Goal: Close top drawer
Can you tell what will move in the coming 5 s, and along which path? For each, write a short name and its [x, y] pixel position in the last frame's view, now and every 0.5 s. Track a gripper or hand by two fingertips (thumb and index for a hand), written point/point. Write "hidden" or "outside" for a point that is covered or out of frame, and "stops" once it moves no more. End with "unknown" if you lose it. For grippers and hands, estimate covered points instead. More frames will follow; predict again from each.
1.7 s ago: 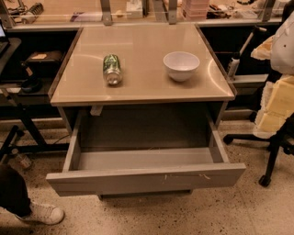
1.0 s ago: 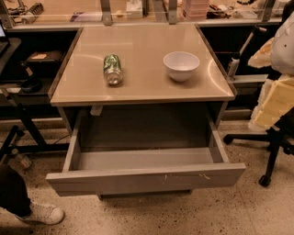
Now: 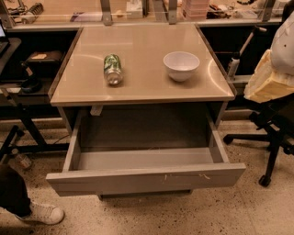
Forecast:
robot gripper with yellow fingers: [246, 97]/[246, 91] [246, 98]/[246, 92] [248, 119]/[247, 112] [245, 166]/[244, 159] [236, 187]/[234, 180] [223, 195]/[221, 189] [209, 204]/[209, 198] [200, 193]/[200, 188] [194, 184]/[193, 179] [192, 182]/[191, 177] [192, 182]/[191, 177]

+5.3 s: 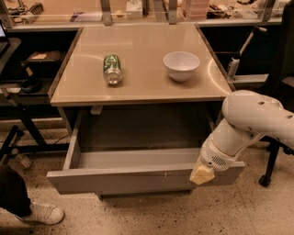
gray drawer: [146, 154] [145, 146] [145, 139] [145, 139] [145, 139] [145, 139] [145, 139] [145, 139] [144, 138] stops
robot gripper with yellow fingers: [192, 182]/[192, 177] [193, 192]/[196, 165] [194, 203]/[201, 153] [191, 194]/[196, 163] [192, 184]/[192, 178] [189, 178]/[189, 173] [185, 170]/[185, 166] [181, 162]/[181, 158] [179, 157]/[179, 154] [178, 156]/[178, 152] [178, 160]/[178, 149]
human hand: outside outside outside outside outside outside [1, 133]/[3, 139] [2, 123]/[7, 132] outside outside outside

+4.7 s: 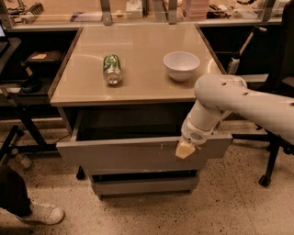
gray drawer: [144, 136] [144, 136] [144, 131] [143, 126] stops
robot gripper with yellow fingers: [178, 156]/[178, 152] [177, 163]/[178, 148] [178, 170]/[181, 139] [178, 172]/[183, 134] [177, 165]/[179, 142] [176, 157]/[177, 141] [174, 150]/[174, 141] [173, 143]/[172, 140] [172, 141]/[172, 137] [171, 139]/[171, 136] [171, 144]/[172, 133]

